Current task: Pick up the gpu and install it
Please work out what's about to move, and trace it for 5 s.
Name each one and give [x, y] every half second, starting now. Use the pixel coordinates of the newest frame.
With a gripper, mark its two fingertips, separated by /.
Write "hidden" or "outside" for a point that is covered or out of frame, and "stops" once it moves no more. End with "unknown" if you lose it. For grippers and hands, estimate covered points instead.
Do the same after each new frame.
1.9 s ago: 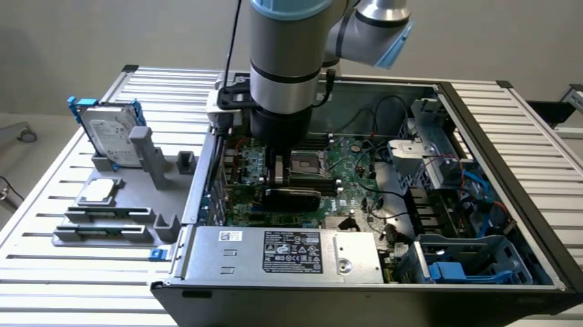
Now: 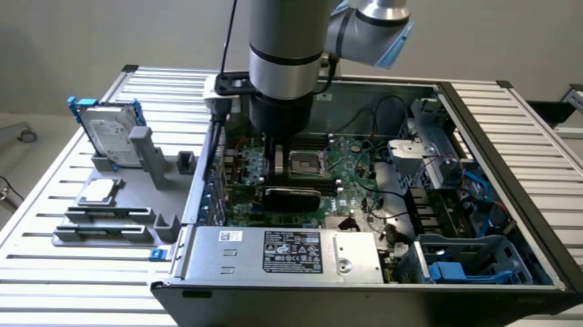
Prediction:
gripper: [274, 177]/[274, 177] [273, 174]/[273, 175] [268, 174]/[268, 174] [262, 174]/[262, 175] [256, 176]/[256, 176] [250, 178]/[250, 178] [243, 181]/[243, 181] [239, 182]/[239, 182] [237, 181]/[237, 182] [235, 179]/[235, 179] [234, 176]/[234, 177]

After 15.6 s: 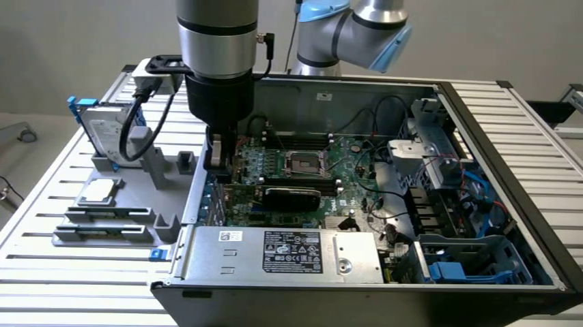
gripper: [225, 180]/[225, 180] [225, 180]/[225, 180] [225, 179]/[225, 179] [225, 178]/[225, 179] [225, 177]/[225, 177] [225, 175]/[225, 175] [225, 174]/[225, 174] [226, 172]/[226, 172] [226, 170]/[226, 170] stops

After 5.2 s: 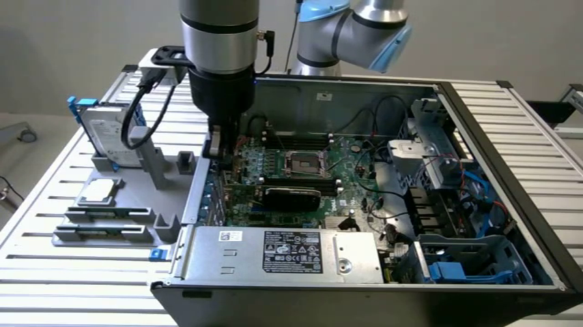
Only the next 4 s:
gripper: [227, 167]/[227, 167] [229, 166]/[229, 166] [229, 166]/[229, 166] [229, 170]/[229, 170] [228, 175]/[228, 175] [228, 177]/[228, 177] stops

